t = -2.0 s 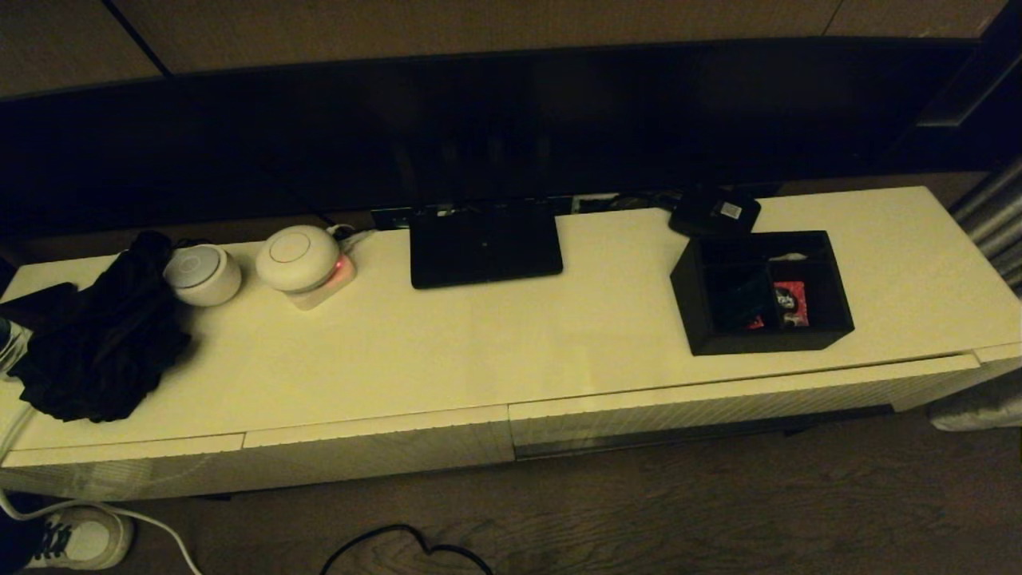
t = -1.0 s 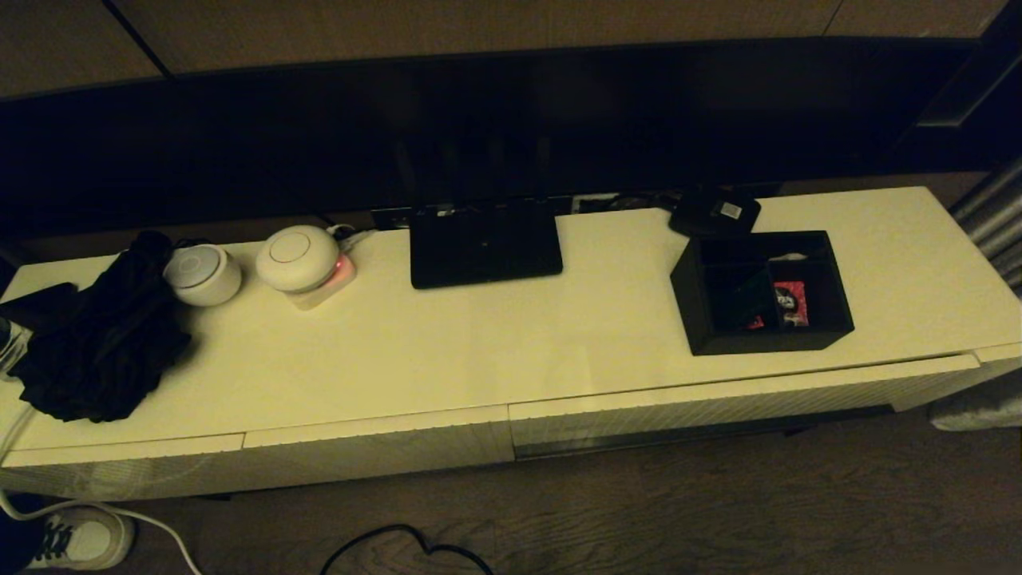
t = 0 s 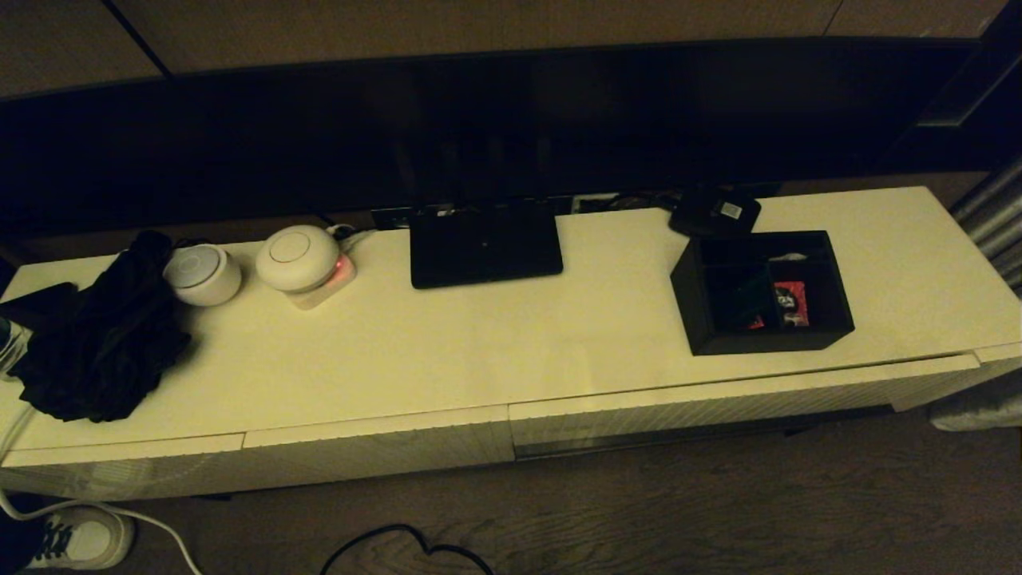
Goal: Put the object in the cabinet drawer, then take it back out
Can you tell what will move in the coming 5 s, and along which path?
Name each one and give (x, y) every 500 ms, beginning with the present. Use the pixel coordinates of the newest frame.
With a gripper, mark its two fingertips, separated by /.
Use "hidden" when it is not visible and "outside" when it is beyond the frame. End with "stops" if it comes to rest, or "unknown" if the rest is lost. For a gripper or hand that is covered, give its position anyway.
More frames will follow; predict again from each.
robot's right gripper: outside (983, 262)/(985, 261) (792, 373)/(792, 371) (750, 454)/(750, 452) (732, 473)/(732, 471) (724, 487)/(724, 486) (708, 484)/(708, 482) (713, 493)/(708, 462) (736, 521)/(721, 456) (722, 520)/(706, 446) (709, 505)/(696, 432)

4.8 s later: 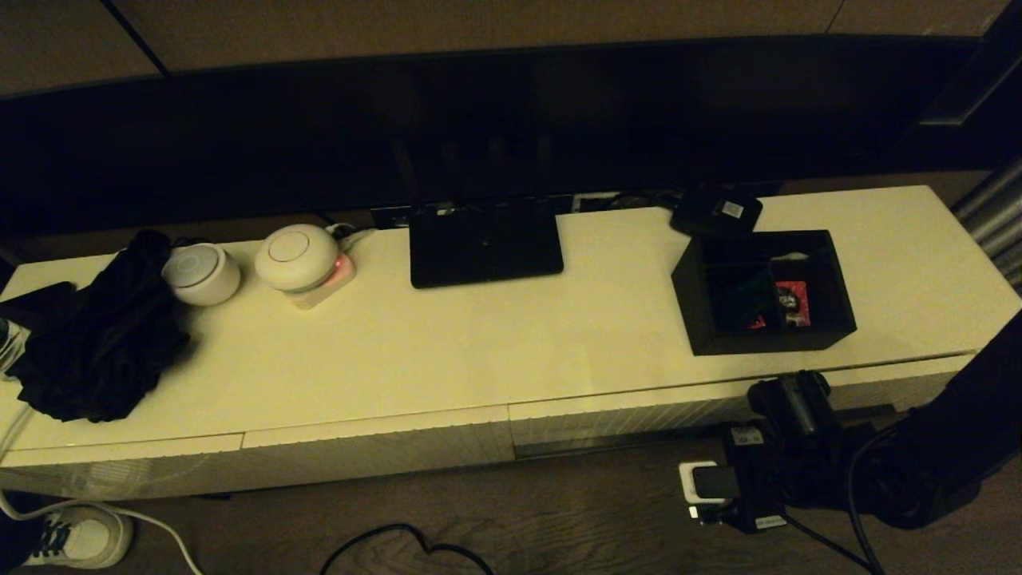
white cabinet drawer: (736, 399) (736, 399) (736, 399) (736, 399) (739, 408) (745, 422) (748, 429) stops
robot's right gripper: (715, 513)/(701, 439) (702, 496)/(689, 425) (698, 491)/(686, 421) (705, 513)/(690, 439) (714, 545)/(694, 465) (722, 566)/(699, 483) outside/(712, 504) outside/(717, 501) (754, 552)/(750, 537) (838, 573)/(837, 572) outside

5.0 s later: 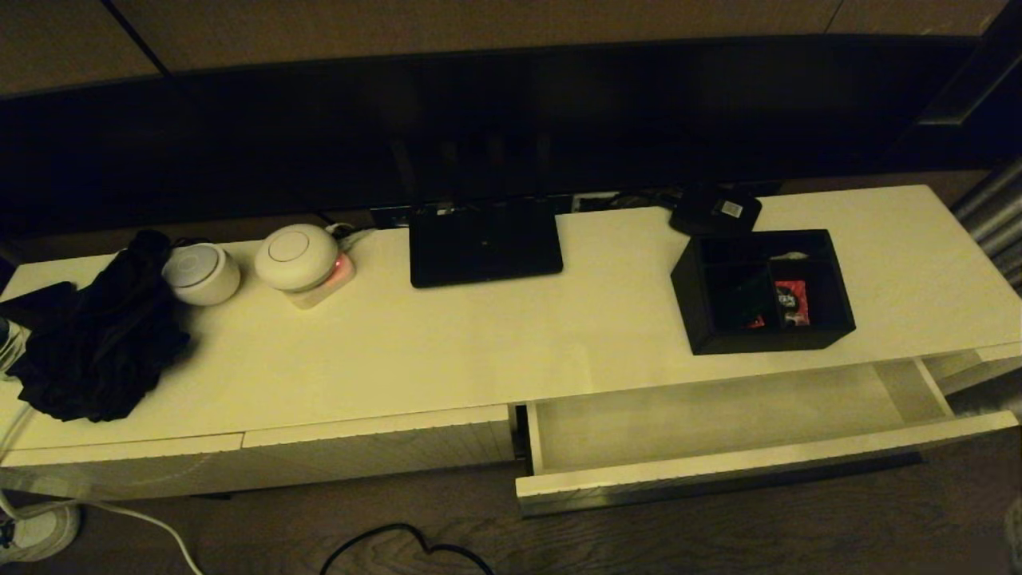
robot's right gripper: outside (896, 546)/(898, 545) (818, 476)/(820, 476) (780, 444)/(782, 444) (764, 420)/(766, 420) (751, 406)/(752, 406) (740, 389)/(741, 389) (734, 382)/(736, 382) (735, 398)/(737, 398) (738, 417)/(740, 417) (749, 442)/(750, 441)

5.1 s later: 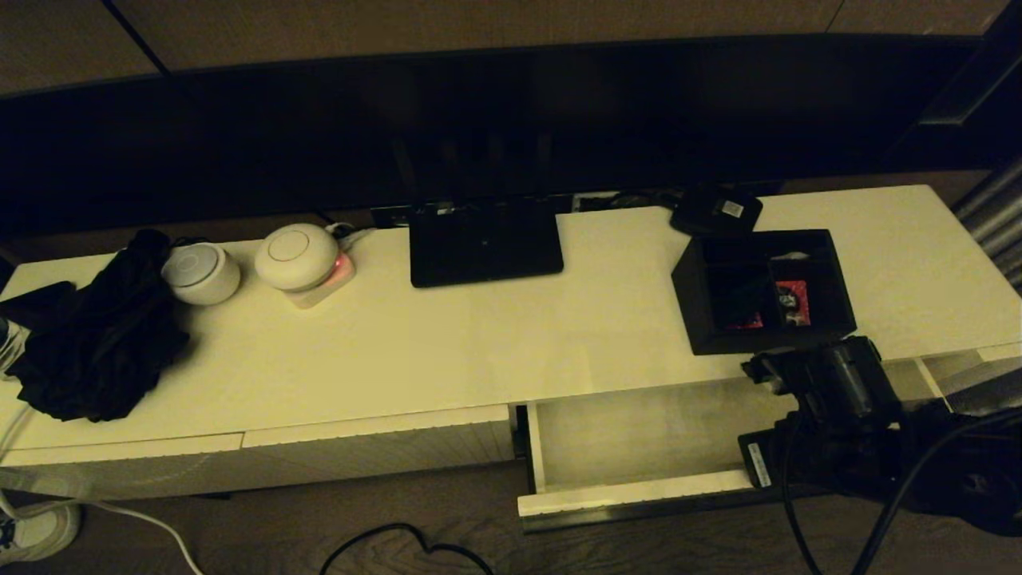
white cabinet drawer: (752, 441) (754, 445) (756, 455) (758, 466) (759, 471) stops
robot's right gripper: (750, 444)/(752, 443) (769, 467)/(770, 467) (773, 492)/(775, 492) (782, 528)/(784, 528) (796, 558)/(798, 557) (796, 553)/(797, 552) (787, 508)/(788, 507) (836, 478)/(838, 477) (925, 401)/(928, 400) (870, 326)/(872, 326) (821, 315)/(823, 314)

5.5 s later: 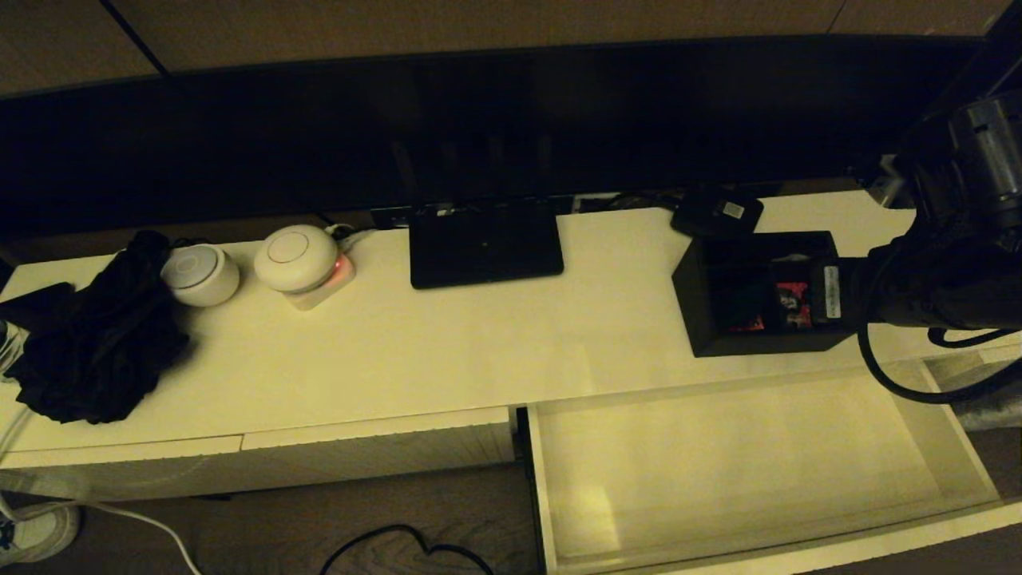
robot's right gripper: (804, 298)/(835, 299) (781, 296)/(855, 302) (756, 299)/(840, 310) (733, 292)/(818, 303) (717, 299)/(799, 310) (727, 291)/(809, 291) (732, 295)/(814, 289) (735, 293)/(804, 288) (765, 294)/(770, 294) (763, 295)/(766, 294) (766, 276)/(769, 275)

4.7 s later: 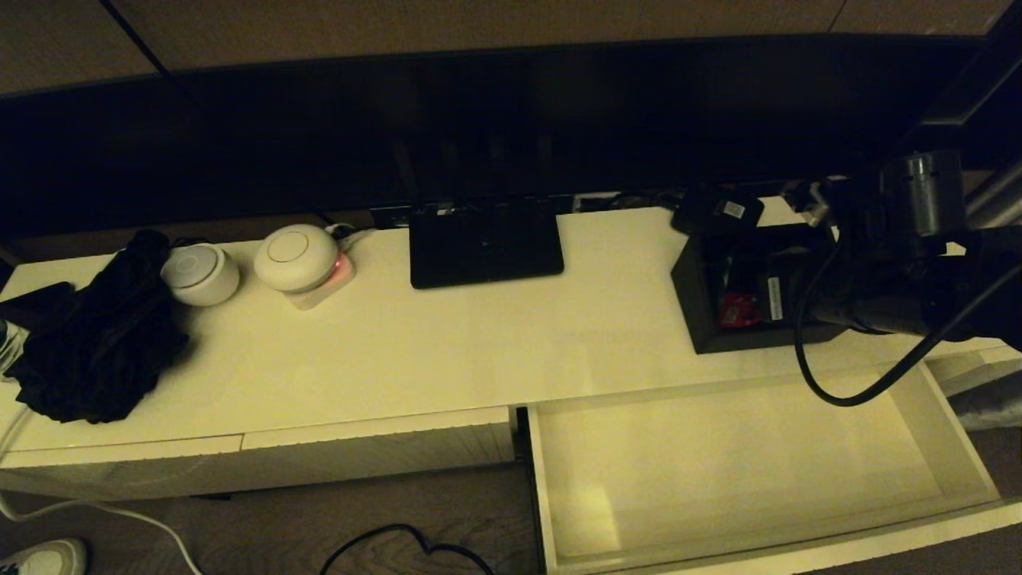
black organizer box: (762, 289) (771, 276) (788, 283) (811, 303) (846, 358) (867, 420) (860, 452) (838, 455) (818, 455) (800, 448) (784, 442)
robot's right gripper: (763, 287)/(766, 287) (770, 273)/(773, 272) (789, 273)/(792, 273) (817, 301)/(820, 301) (854, 355)/(857, 355) (884, 419)/(888, 419) (879, 461)/(882, 460) (860, 469)/(864, 468) (826, 445)/(829, 445) (805, 437)/(808, 436) (793, 441)/(796, 441)

